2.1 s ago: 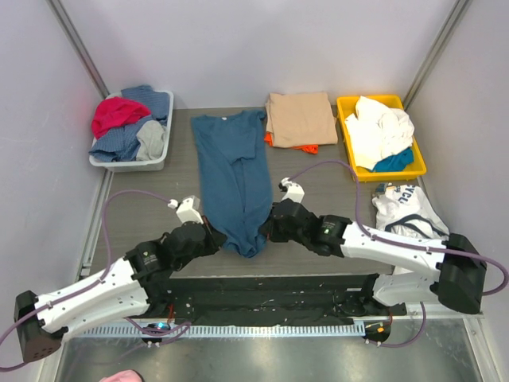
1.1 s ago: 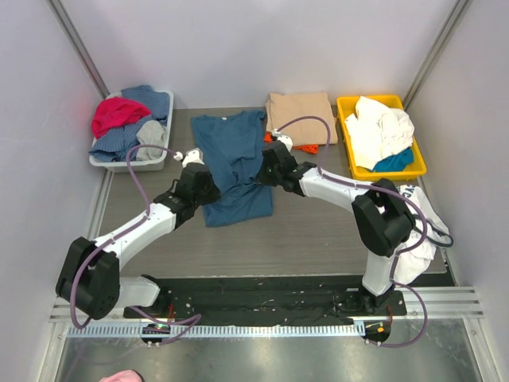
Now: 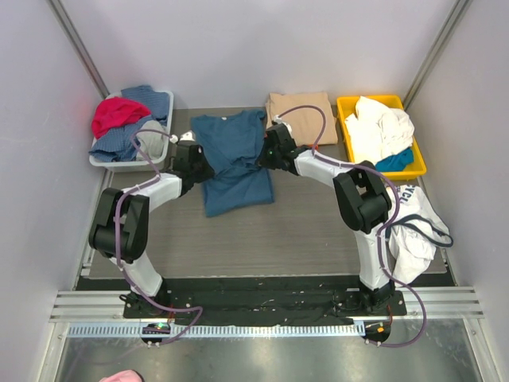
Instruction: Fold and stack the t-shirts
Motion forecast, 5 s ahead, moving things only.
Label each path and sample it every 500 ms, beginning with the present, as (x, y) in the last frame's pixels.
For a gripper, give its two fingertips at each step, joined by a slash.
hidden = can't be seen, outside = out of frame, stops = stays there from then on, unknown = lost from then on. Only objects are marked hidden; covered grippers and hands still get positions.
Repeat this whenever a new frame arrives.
blue t-shirt: (233, 161) (233, 161) (233, 161) (233, 161) (233, 161) (233, 161) (233, 161) (233, 162) (233, 165) (235, 172) (235, 189)
robot's left gripper: (212, 171)/(213, 171) (188, 160)/(209, 148) (197, 190)/(218, 180) (200, 206)/(213, 200) (205, 207)/(213, 203) (209, 205)/(211, 205) (210, 205)/(210, 205) (210, 206)/(210, 206) (206, 206)/(206, 206) (207, 215)/(207, 215) (204, 229)/(205, 229)
robot's right gripper: (259, 163)/(259, 163) (267, 142)/(281, 147) (273, 176)/(287, 180) (271, 184)/(283, 187) (266, 187)/(279, 189) (264, 193)/(275, 194) (264, 196)/(272, 197) (268, 199)/(268, 199) (272, 202)/(272, 203) (276, 210)/(276, 210) (274, 236)/(274, 236)

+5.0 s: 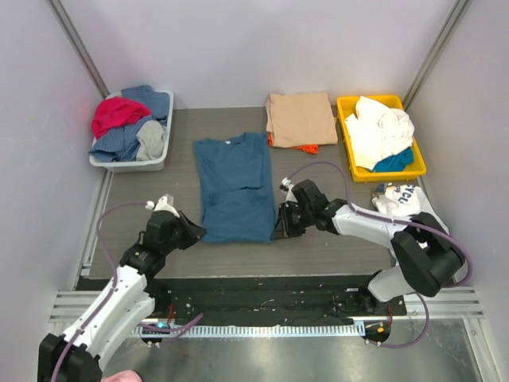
blue t-shirt: (235, 189) (238, 202) (238, 208) (237, 206) (235, 203) (236, 193) (237, 187) (236, 185) (237, 178) (235, 172) (235, 172)
robot's left gripper: (204, 230)/(204, 230) (206, 247)/(206, 246) (204, 249)/(204, 249) (202, 244)/(203, 244) (200, 232)/(201, 231) (204, 204)/(205, 204) (205, 174)/(205, 174) (201, 169)/(201, 168) (206, 162)/(207, 161) (199, 157)/(204, 153) (187, 152)/(203, 138)
robot's right gripper: (273, 238)/(273, 238) (274, 251)/(274, 251) (275, 258)/(275, 258) (275, 256)/(275, 256) (264, 233)/(264, 233) (264, 198)/(264, 198) (266, 168)/(266, 168) (263, 159)/(263, 159) (264, 152)/(264, 152) (259, 146)/(263, 147) (272, 141)/(283, 145)

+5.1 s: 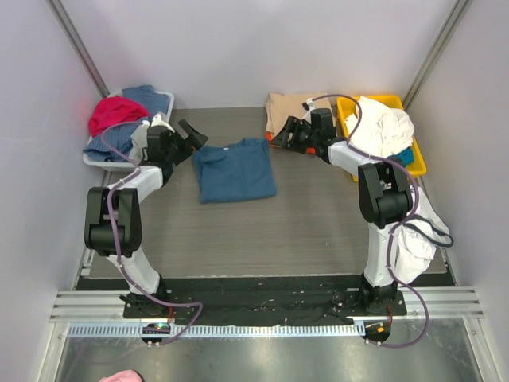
blue t-shirt: (235, 172) (235, 172) (235, 172) (236, 176) (237, 191) (242, 220) (243, 222) (245, 222) (247, 221) (248, 217) (246, 211)
robot's left gripper: (190, 150)/(207, 137) (213, 170)/(236, 164) (214, 187)/(237, 182) (212, 191)/(235, 185) (212, 208)/(235, 203) (210, 236)/(235, 233) (214, 222)/(240, 219) (221, 234)/(246, 233) stops
robot's right gripper: (271, 143)/(283, 147) (260, 162)/(279, 163) (247, 176)/(266, 174) (250, 179)/(269, 177) (253, 197)/(272, 195) (256, 236)/(277, 232) (255, 208)/(279, 204) (248, 208)/(272, 204) (246, 215)/(269, 212) (249, 208)/(272, 203) (247, 201)/(270, 197)

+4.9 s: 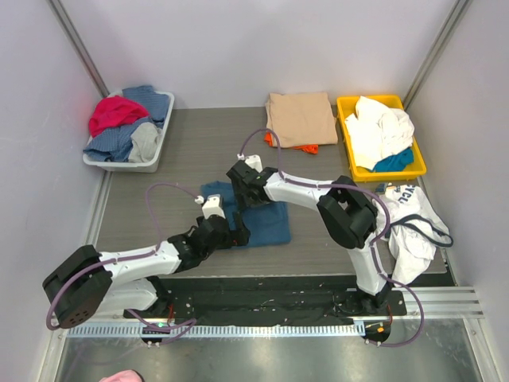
blue t-shirt: (247, 213) (251, 202) (268, 195) (278, 204) (278, 204) (278, 204) (278, 204) (265, 213) (245, 225) (247, 223) (249, 222)
robot's left gripper: (225, 234)/(249, 232) (222, 237)/(247, 234) (215, 236)/(240, 233) (212, 229)/(238, 227) (223, 235)/(249, 234) (238, 236)/(262, 235) (245, 233)/(268, 230) (217, 218)/(239, 210) (229, 189)/(250, 181) (240, 179)/(261, 173) (215, 196)/(238, 190)
robot's right gripper: (247, 204)/(270, 199) (252, 190)/(275, 187) (269, 187)/(292, 186) (278, 196)/(302, 195) (296, 171)/(321, 173) (304, 163)/(327, 166) (306, 176)/(329, 179) (295, 205)/(319, 205) (270, 244)/(295, 240) (263, 235)/(290, 231) (278, 198)/(305, 197)

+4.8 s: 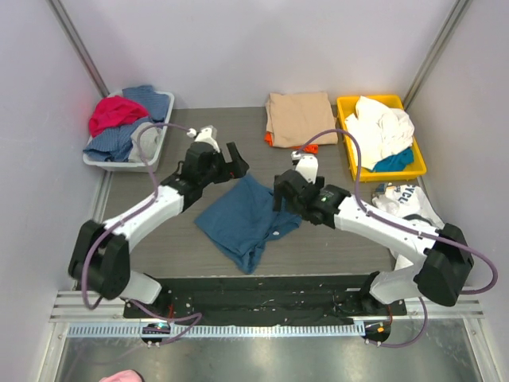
blue t-shirt: (247, 222) (250, 222) (253, 223) (254, 225) (255, 226) (255, 226) (255, 228) (256, 220) (257, 208) stops
robot's left gripper: (224, 171)/(248, 166) (213, 214)/(236, 207) (215, 213)/(237, 206) (216, 214)/(238, 207) (215, 214)/(237, 208) (212, 213)/(235, 207) (206, 203)/(229, 197) (200, 208)/(223, 201) (202, 212)/(226, 206) (215, 216)/(240, 214) (212, 224)/(237, 223)
robot's right gripper: (279, 202)/(306, 202) (268, 195)/(293, 193) (269, 207)/(293, 203) (283, 221)/(307, 218) (292, 214)/(317, 211) (285, 199)/(311, 197) (257, 198)/(281, 192) (252, 194)/(275, 188) (261, 178)/(283, 179) stops

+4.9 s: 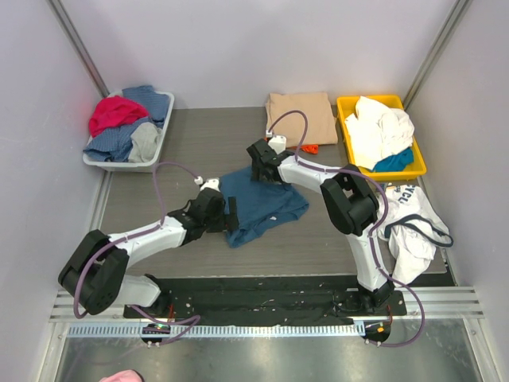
robot's left gripper: (212, 223)/(237, 222) (209, 234)/(235, 234) (202, 233)/(229, 232) (207, 224)/(234, 223) (205, 216)/(232, 213) (207, 218)/(234, 217) (216, 203)/(243, 204) (210, 208)/(237, 211) (208, 211)/(235, 213) stops
robot's right gripper: (262, 178)/(284, 180) (262, 178)/(284, 180) (262, 178)/(285, 180) (264, 178)/(286, 181) (268, 175)/(288, 186) (278, 173)/(301, 183) (301, 186)/(324, 191) (286, 195)/(306, 199) (282, 199)/(300, 202) (279, 199)/(295, 203) (274, 199)/(290, 202)

